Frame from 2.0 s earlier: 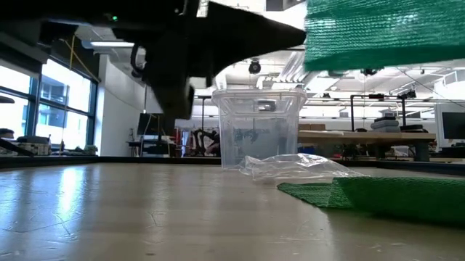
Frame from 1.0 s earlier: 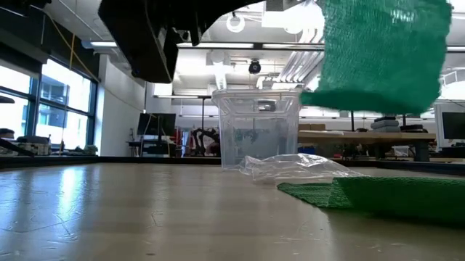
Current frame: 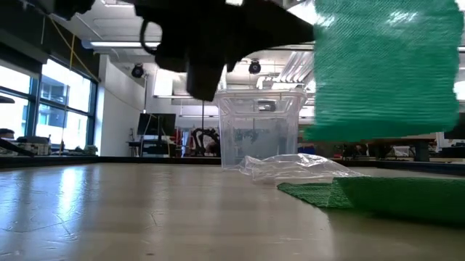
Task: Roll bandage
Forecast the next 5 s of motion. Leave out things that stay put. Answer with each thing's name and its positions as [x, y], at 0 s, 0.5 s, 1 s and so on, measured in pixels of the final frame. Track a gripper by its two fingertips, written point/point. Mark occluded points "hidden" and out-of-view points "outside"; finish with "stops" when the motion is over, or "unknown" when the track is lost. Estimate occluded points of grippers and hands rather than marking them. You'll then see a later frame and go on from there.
long green bandage: [386, 68] [411, 84] [358, 85] [357, 88] [360, 91] [352, 97] [349, 106] [356, 119] [363, 132] [371, 145] [358, 105]
robot's left gripper: [320, 21]/outside [306, 9]/outside [304, 17]/outside [300, 36]/outside [302, 12]/outside [265, 9]/outside [216, 89]/outside [134, 154]/[188, 12] [219, 170]/[251, 114] [202, 161]/[215, 167] [256, 190]/[271, 201]

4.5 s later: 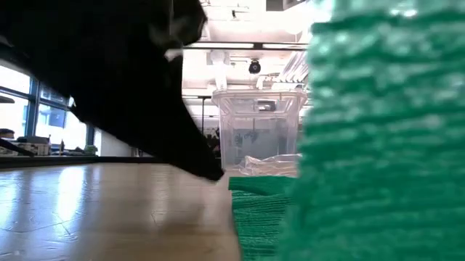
long green bandage: [371, 145] [358, 105] [345, 65] hidden hidden hidden hidden hidden hidden hidden hidden
robot's left gripper: [202, 161]/[215, 167] [256, 190]/[271, 201] [250, 131]/[250, 131] outside outside outside outside outside outside [199, 29]/outside [258, 60]/[276, 17]
robot's right gripper: outside outside outside outside [341, 30]/[341, 30] outside outside outside outside outside outside

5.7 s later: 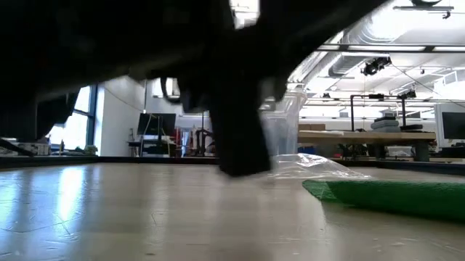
robot's left gripper: outside outside outside outside [254, 11]/[254, 11] outside outside outside outside outside outside

